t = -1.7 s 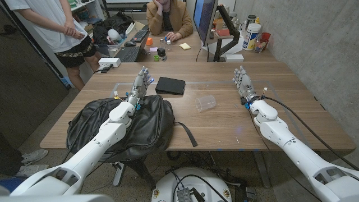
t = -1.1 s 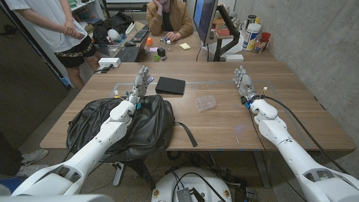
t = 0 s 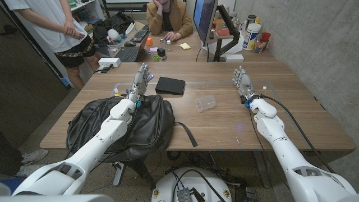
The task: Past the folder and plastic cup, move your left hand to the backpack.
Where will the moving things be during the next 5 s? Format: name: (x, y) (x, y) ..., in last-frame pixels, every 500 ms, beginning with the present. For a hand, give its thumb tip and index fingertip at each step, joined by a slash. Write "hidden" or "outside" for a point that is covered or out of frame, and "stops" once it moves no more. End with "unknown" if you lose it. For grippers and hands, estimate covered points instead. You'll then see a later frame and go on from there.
left robot hand: (153, 76)/(148, 65) (153, 75)/(147, 63) (153, 73)/(147, 62) (153, 72)/(147, 60) (152, 70)/(146, 58) (151, 69)/(145, 57) (151, 68)/(144, 56) (150, 67)/(144, 54) (149, 66)/(144, 53) (149, 64)/(143, 52) (149, 63)/(143, 50)

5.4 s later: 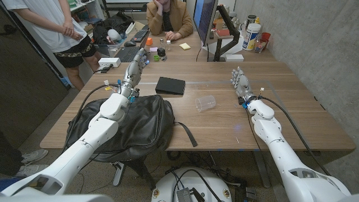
left robot hand: (149, 62)/(143, 48) (149, 60)/(144, 47) (149, 59)/(144, 46) (149, 58)/(145, 45) (149, 58)/(145, 44) (149, 57)/(145, 43) (150, 56)/(146, 42) (150, 55)/(147, 41) (150, 54)/(148, 40) stops

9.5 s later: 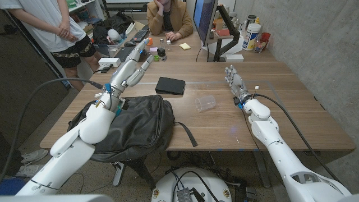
left robot hand: (152, 56)/(148, 39) (152, 57)/(147, 39) (152, 58)/(147, 40) (152, 59)/(147, 40) (152, 60)/(147, 41) (154, 62)/(149, 42) (155, 64)/(151, 43) (155, 65)/(151, 45) (154, 68)/(150, 47) (152, 69)/(149, 49) (150, 71)/(147, 52)

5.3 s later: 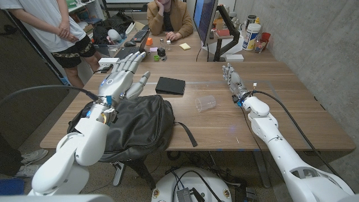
left robot hand: (149, 72)/(145, 53) (148, 74)/(144, 55) (148, 77)/(144, 58) (146, 79)/(143, 61) (146, 81)/(143, 64) (145, 84)/(142, 67) (144, 85)/(142, 69) (143, 87)/(142, 71) (143, 89)/(142, 74) (143, 91)/(142, 76) (143, 94)/(142, 79)

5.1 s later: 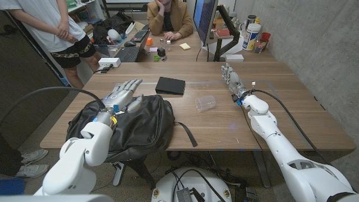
left robot hand: (142, 95)/(142, 80) (141, 97)/(141, 83) (139, 99)/(141, 85) (138, 100)/(140, 86) (138, 102)/(140, 88) (137, 104)/(139, 90) (136, 106)/(139, 92) (136, 107)/(139, 94) (135, 109)/(138, 95) stops

